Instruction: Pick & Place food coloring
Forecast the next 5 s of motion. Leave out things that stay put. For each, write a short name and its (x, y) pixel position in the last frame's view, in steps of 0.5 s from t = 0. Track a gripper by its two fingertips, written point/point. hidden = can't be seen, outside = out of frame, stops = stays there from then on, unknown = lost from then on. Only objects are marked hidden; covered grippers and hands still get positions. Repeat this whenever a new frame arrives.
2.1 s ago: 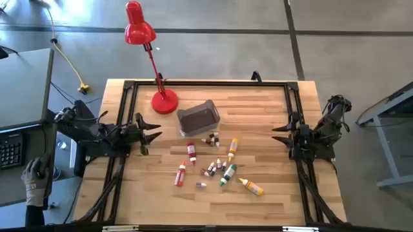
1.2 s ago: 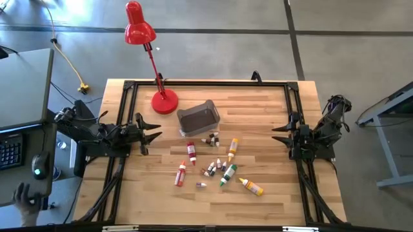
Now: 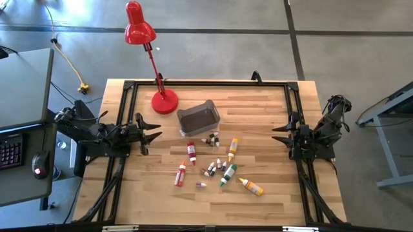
robot's left gripper: (161, 127)/(162, 133) (161, 127)/(162, 133) (158, 122)/(160, 128) (156, 117)/(158, 122) (155, 118)/(157, 124) (156, 118)/(157, 124) (155, 118)/(157, 123) (154, 115)/(155, 121) (153, 110)/(155, 116) (154, 106)/(157, 111) (154, 106)/(157, 112)
robot's right gripper: (272, 137)/(272, 131) (272, 137)/(272, 131) (272, 137)/(272, 131) (272, 137)/(272, 131) (277, 130)/(277, 123) (282, 132)/(283, 125) (289, 135)/(290, 127) (279, 125)/(280, 118) (239, 142)/(239, 136) (230, 151)/(228, 146) (225, 142)/(224, 136)

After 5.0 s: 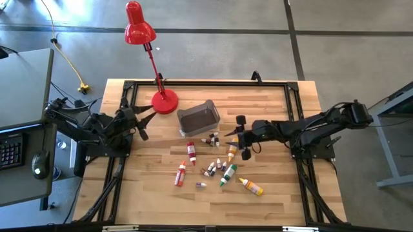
yellow food coloring bottle: (233, 149) (233, 149) (233, 149) (233, 149) hidden hidden hidden (226, 137) (225, 133) (223, 125) (223, 119)
robot's right gripper: (225, 142)/(224, 136) (225, 147)/(223, 141) (231, 155)/(227, 147) (232, 158)/(227, 152) (229, 151)/(224, 145) (227, 146)/(224, 141) (227, 140)/(224, 135) (230, 138)/(229, 132) (232, 139)/(231, 135) (219, 130)/(219, 125) (212, 119)/(214, 114)

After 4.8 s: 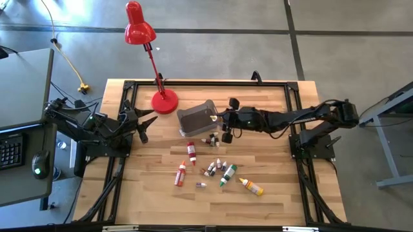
yellow food coloring bottle: (220, 119) (229, 119) (239, 120) (238, 115) (233, 113) (231, 115) (232, 116) (232, 116) (232, 116) (235, 117) (236, 107)
robot's right gripper: (212, 121)/(213, 116) (226, 113)/(229, 109) (238, 116)/(241, 112) (231, 109)/(234, 106) (224, 108)/(227, 104) (223, 109)/(225, 107) (226, 112)/(228, 106) (231, 116)/(234, 111) (228, 116)/(230, 111) (231, 117)/(233, 113) (229, 107)/(232, 103)

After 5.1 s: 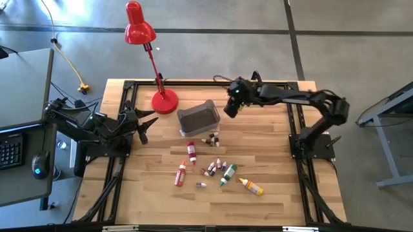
yellow food coloring bottle: (237, 105) (240, 103) (242, 115) (231, 115) (228, 117) (223, 119) (206, 132) stops
robot's left gripper: (156, 111)/(158, 117) (156, 112)/(158, 117) (156, 112)/(158, 117) (156, 112)/(158, 117) (159, 116)/(162, 122) (171, 125)/(173, 132) (190, 123)/(193, 135) (196, 128)/(196, 139) (196, 124)/(196, 136) (202, 124)/(202, 136) (204, 124)/(205, 134)
robot's right gripper: (228, 101)/(231, 97) (235, 101)/(240, 97) (236, 113)/(240, 109) (226, 112)/(230, 108) (224, 115)/(227, 111) (217, 120)/(219, 113) (202, 135)/(201, 128) stops

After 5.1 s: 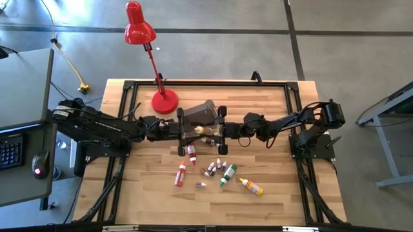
yellow food coloring bottle: (206, 131) (206, 131) (206, 131) (206, 128) (206, 128) (206, 128) (206, 128) (201, 121) (196, 114) (192, 109) hidden
robot's left gripper: (204, 124)/(205, 134) (204, 125)/(205, 135) (204, 123)/(205, 133) (201, 117)/(203, 129) (201, 118)/(203, 129) (202, 123)/(203, 130) (202, 124)/(203, 130) (200, 119)/(202, 125) (191, 104)/(194, 108) (203, 104)/(205, 108) (212, 102)/(214, 107)
robot's right gripper: (200, 135)/(200, 127) (200, 135)/(200, 126) (200, 133)/(200, 126) (200, 132)/(200, 124) (201, 131)/(201, 124) (201, 131)/(202, 123) (201, 130)/(202, 122) (203, 122)/(206, 113) (209, 115)/(214, 106) stops

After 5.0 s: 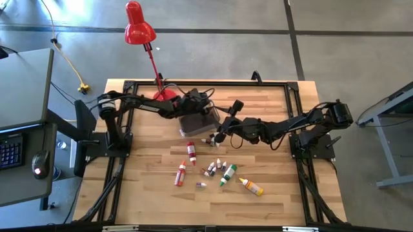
robot's left gripper: (212, 102)/(214, 107) (211, 99)/(214, 104) (212, 92)/(215, 98) (182, 94)/(184, 101) (174, 133)/(176, 138) (173, 152)/(177, 156) (178, 164)/(182, 167) (183, 163)/(188, 167) (181, 166)/(185, 170) (178, 168)/(182, 172) (178, 169)/(181, 172)
robot's right gripper: (210, 116)/(214, 107) (210, 116)/(215, 107) (210, 116)/(215, 107) (209, 118)/(214, 109) (207, 123)/(210, 114) (207, 123)/(210, 113) (205, 125)/(208, 116) (205, 130)/(207, 120) (209, 157)/(205, 147) (210, 163)/(206, 152) (209, 162)/(205, 152)

